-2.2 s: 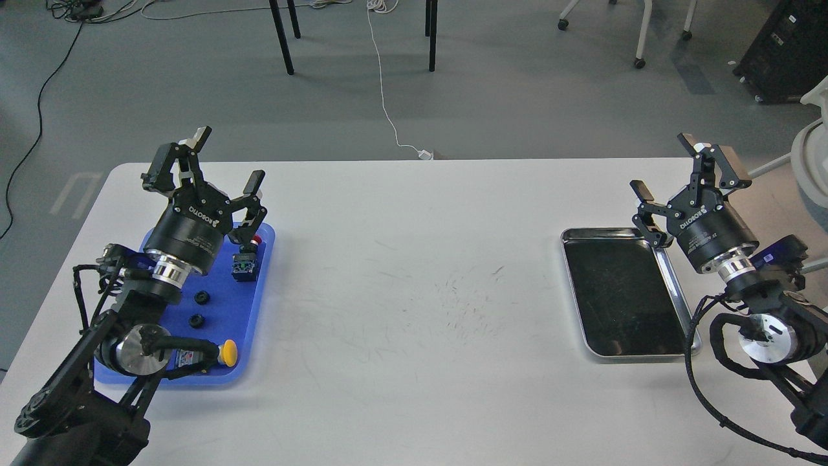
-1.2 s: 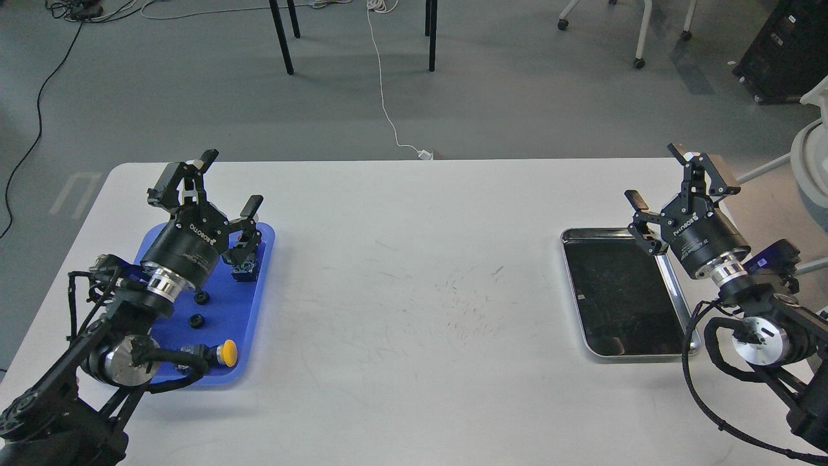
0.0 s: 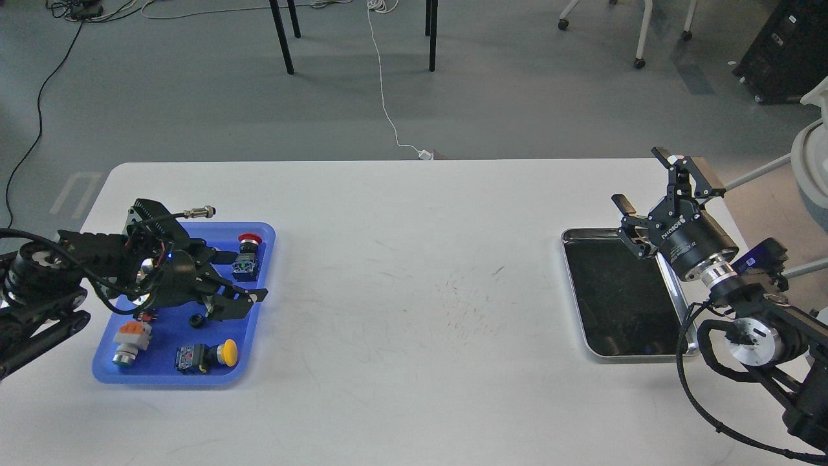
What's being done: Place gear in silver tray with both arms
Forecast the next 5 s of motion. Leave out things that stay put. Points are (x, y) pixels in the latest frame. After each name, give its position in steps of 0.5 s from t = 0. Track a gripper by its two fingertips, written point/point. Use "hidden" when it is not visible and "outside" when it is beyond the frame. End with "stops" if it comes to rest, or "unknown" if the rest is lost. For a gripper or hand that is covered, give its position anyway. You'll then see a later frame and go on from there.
small black gear: hidden hidden (202, 298) (237, 289) (347, 264) (439, 250) (447, 284) (445, 297) stops
robot's left gripper: (264, 293)/(235, 261) (219, 306)/(193, 277) (207, 303)/(201, 296) (208, 300)/(205, 296) (285, 210)/(281, 206) (453, 256)/(451, 250) (454, 283)/(452, 277) (450, 299)/(447, 289) (471, 315)/(453, 273) (417, 152)/(397, 176) (246, 108)/(277, 151)
robot's right gripper: (656, 149)/(617, 192) (654, 151)/(616, 194) (654, 151)/(616, 194) (655, 151)/(617, 194) (660, 146)/(621, 190) (644, 28)/(607, 84) outside/(567, 59) (596, 6)/(572, 65) (600, 12)/(577, 71) (618, 98)/(609, 146) (523, 228)/(556, 226)

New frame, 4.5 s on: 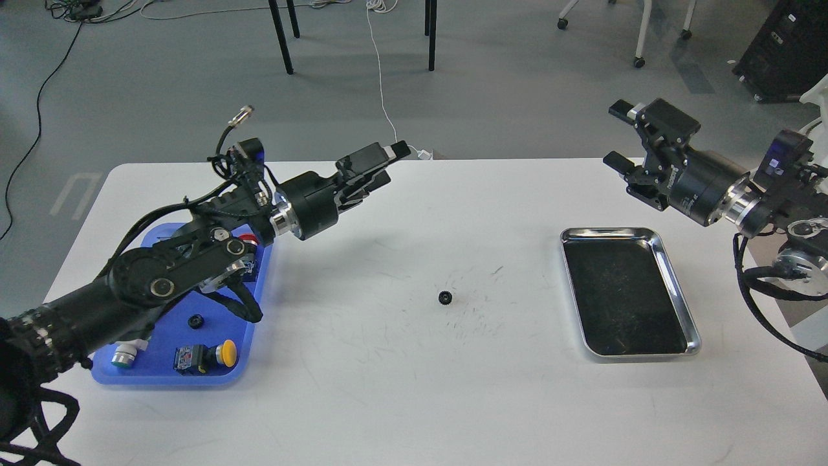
small black gear: (445, 298) (445, 298) (445, 298) (445, 298) (445, 297) (448, 291) (452, 282) (554, 257) (629, 256) (610, 262) (603, 261)
robot's left gripper: (393, 143)/(380, 174) (241, 107)/(274, 151) (229, 104)/(267, 149) (232, 106)/(270, 152) (234, 111)/(272, 156) (234, 111)/(272, 156) (235, 112)/(273, 157) (242, 111)/(280, 156) (248, 111)/(287, 156) (247, 111)/(285, 156) (241, 107)/(281, 152)
robot's right gripper: (610, 113)/(606, 158) (514, 240)/(548, 232) (456, 293)/(476, 254) (439, 315)/(453, 280) (431, 318)/(442, 292) (438, 312)/(442, 302) (450, 287)/(454, 279) (573, 229)/(579, 222) (640, 254)/(648, 247) (605, 264)/(617, 253) (583, 222)/(620, 203)

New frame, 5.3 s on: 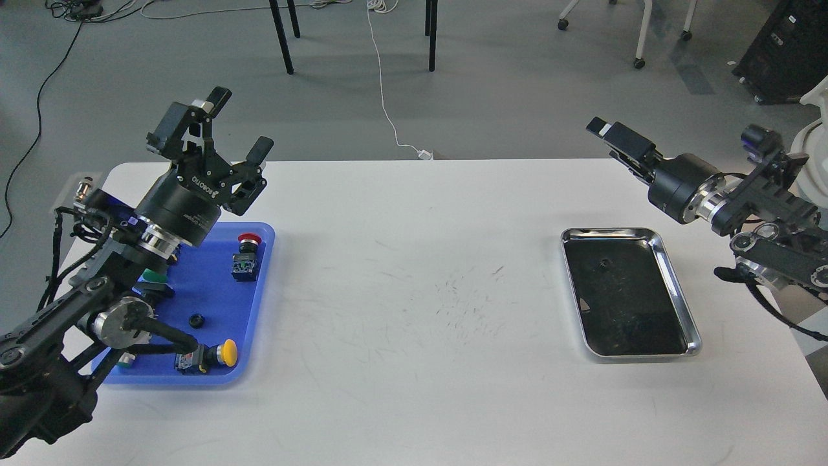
small black gear: (197, 321) (197, 321) hidden hidden (197, 321) (203, 311) (235, 256) (405, 262) (481, 312) (473, 325) (466, 325)
robot's left gripper: (224, 94)/(266, 139) (256, 272)/(223, 253) (215, 318)/(193, 295) (211, 325)/(190, 307) (212, 329)/(194, 312) (203, 322)/(198, 319) (236, 263)/(231, 259) (401, 260)/(399, 253) (493, 319)/(490, 312) (481, 330)/(478, 322) (485, 345)/(468, 299)
robot's right gripper: (589, 128)/(610, 151) (629, 129)/(604, 173) (623, 133)/(597, 178) (624, 132)/(598, 176) (626, 131)/(600, 176) (629, 130)/(602, 175) (626, 122)/(599, 166) outside/(594, 32) outside/(563, 24) outside/(569, 32) outside/(574, 32)

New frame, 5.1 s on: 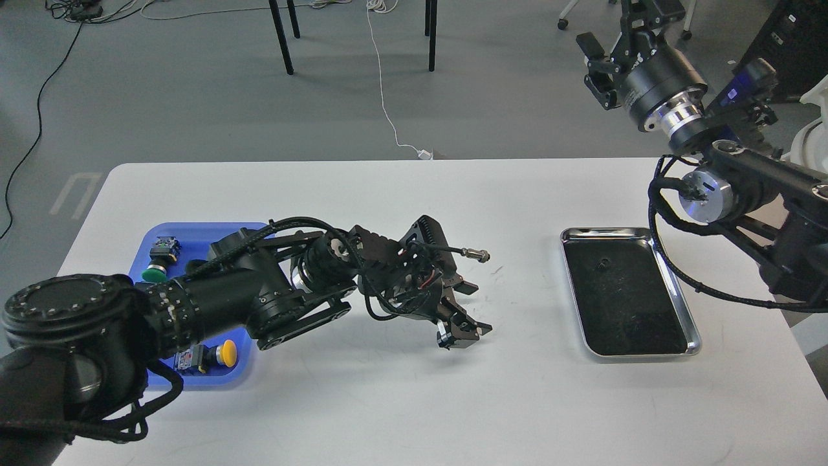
small black gear: (464, 325) (464, 325) (464, 325) (464, 325) (464, 325) (475, 308) (490, 285) (566, 265) (628, 297) (626, 314) (630, 313)
robot's left gripper: (488, 336)/(470, 290) (408, 174)/(387, 190) (252, 90)/(290, 134) (241, 85)/(284, 128) (243, 85)/(286, 129) (244, 85)/(287, 129) (242, 86)/(285, 129) (253, 89)/(296, 132) stops
robot's right gripper: outside/(582, 31) (578, 107)/(587, 143) (497, 262)/(527, 239) (467, 330)/(486, 288) (450, 347)/(459, 318) (462, 338)/(466, 323) (467, 324)/(468, 318) (587, 263)/(590, 258) (634, 306)/(639, 301) (615, 318)/(644, 291) (587, 153)/(611, 175)

